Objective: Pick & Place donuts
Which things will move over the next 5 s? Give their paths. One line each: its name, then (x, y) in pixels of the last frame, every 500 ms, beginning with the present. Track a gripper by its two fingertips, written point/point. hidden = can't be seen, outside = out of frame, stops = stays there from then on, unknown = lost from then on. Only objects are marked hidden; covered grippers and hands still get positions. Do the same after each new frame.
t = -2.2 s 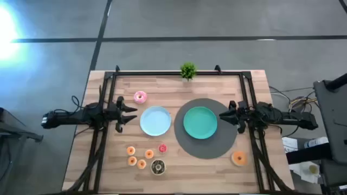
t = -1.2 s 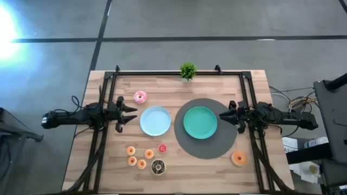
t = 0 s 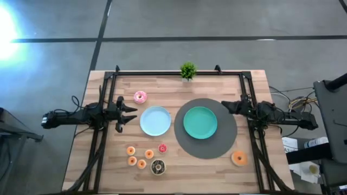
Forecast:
purple iced donut: (239, 158) (239, 158) (239, 158) hidden hidden hidden (217, 116) (207, 108) (189, 100) (173, 95) (171, 95)
robot's left gripper: (138, 111)/(138, 116) (138, 111)/(138, 116) (138, 111)/(138, 116) (138, 111)/(138, 116) (138, 111)/(138, 116) (138, 111)/(138, 116) (138, 111)/(138, 116) (136, 108)/(136, 112) (130, 95)/(127, 95) (143, 95)/(142, 95) (154, 92)/(154, 92)
robot's right gripper: (222, 101)/(221, 101) (217, 120)/(218, 120) (224, 144)/(227, 141) (232, 166)/(238, 161) (234, 164)/(240, 159) (235, 162)/(237, 161) (214, 123)/(214, 123) (207, 107)/(207, 107) (186, 97)/(187, 97) (171, 96)/(171, 96) (170, 99)/(170, 98)

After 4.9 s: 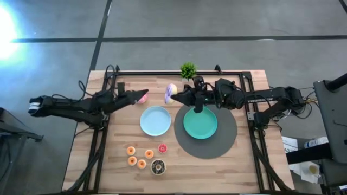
purple iced donut: (171, 94) (170, 99) (172, 99) (173, 100) (172, 100) (172, 101) (178, 105) (186, 110) (192, 115) (191, 116) (191, 118)
robot's left gripper: (149, 89)/(149, 89) (165, 92)/(163, 93) (167, 94)/(163, 94) (171, 95)/(167, 95) (171, 99)/(167, 100) (170, 100)/(167, 101) (171, 102)/(170, 102) (181, 106)/(181, 106) (191, 114)/(191, 114) (188, 116)/(189, 117) (187, 115)/(190, 118)
robot's right gripper: (170, 97)/(170, 97) (171, 101)/(171, 101) (173, 102)/(173, 102) (173, 103)/(173, 102) (174, 100)/(173, 100) (173, 100)/(172, 99) (178, 101)/(177, 98) (201, 95)/(205, 90) (203, 98)/(207, 93) stops

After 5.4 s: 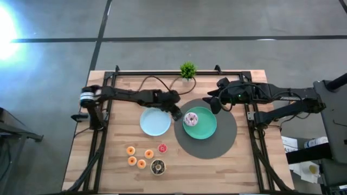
pink iced donut: hidden hidden (140, 97) (144, 96) (148, 95) (165, 100) (191, 108) (202, 111) (201, 111) (201, 112) (199, 114)
robot's left gripper: (174, 105)/(178, 109) (142, 98)/(146, 100) (135, 92)/(140, 93) (134, 95)/(139, 97) (140, 94)/(140, 95) (173, 105)/(173, 105) (197, 106)/(197, 106) (202, 108)/(202, 109) (198, 107)/(200, 110) (197, 107)/(199, 111) (197, 111)/(198, 115)
robot's right gripper: (203, 99)/(207, 94) (203, 101)/(207, 96) (202, 101)/(207, 96) (202, 101)/(207, 96) (202, 101)/(207, 97) (202, 100)/(207, 96) (213, 94)/(218, 91) (217, 94)/(221, 91) (216, 100)/(221, 96) (214, 114)/(217, 113) (207, 117)/(208, 117)

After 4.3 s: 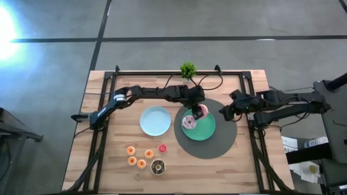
robot's left gripper: (198, 106)/(200, 110) (197, 110)/(199, 115) (196, 110)/(197, 114) (189, 106)/(191, 111) (161, 128)/(159, 134) (151, 152)/(149, 158) (154, 155)/(153, 161) (157, 160)/(157, 166) (156, 159)/(157, 164) (157, 160)/(158, 165) (160, 159)/(160, 160)
robot's right gripper: (219, 112)/(224, 110) (207, 116)/(208, 116) (207, 117)/(209, 117) (207, 117)/(209, 117) (205, 118)/(207, 117) (203, 120)/(206, 118) (209, 127)/(212, 124) (213, 131)/(216, 127) stops

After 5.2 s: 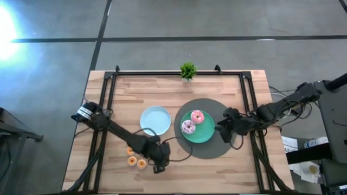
chocolate iced donut: (162, 160) (181, 144) (201, 127) stops
small red donut: hidden hidden (163, 148) hidden hidden hidden (163, 148) (163, 148) (163, 148) (164, 143) (166, 118)
robot's left gripper: (165, 155)/(165, 156) (195, 126)/(195, 127) (199, 124)/(199, 125) (198, 123)/(200, 128) (189, 126)/(190, 131) (167, 142)/(168, 148) (159, 144)/(160, 149) (161, 142)/(163, 146) (161, 144)/(163, 148) (165, 146)/(165, 146) (165, 116)/(165, 116)
robot's right gripper: (215, 128)/(217, 124) (221, 119)/(223, 115) (222, 117)/(224, 114) (222, 117)/(224, 114) (220, 124)/(222, 121) (215, 131)/(217, 128) stops

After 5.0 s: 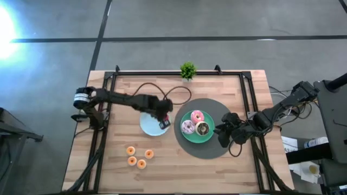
small orange donut: (142, 164) (142, 164) (142, 164) (142, 164) hidden hidden hidden hidden hidden hidden (151, 150)
robot's left gripper: (165, 116)/(165, 116) (162, 113)/(163, 114) (156, 113)/(158, 117) (146, 150)/(146, 156) (150, 155)/(150, 160) (151, 157)/(150, 161) (150, 156)/(150, 159) (148, 155)/(148, 158) (149, 155)/(149, 159) (148, 153)/(148, 153) (163, 152)/(163, 152)
robot's right gripper: (214, 131)/(216, 128) (214, 130)/(216, 127) (214, 130)/(216, 127) (213, 127)/(215, 124) (212, 126)/(215, 123) (212, 126)/(215, 123) (212, 126)/(215, 123) (213, 126)/(215, 123) (213, 126)/(215, 123) (213, 126)/(215, 124) (198, 135)/(198, 131)

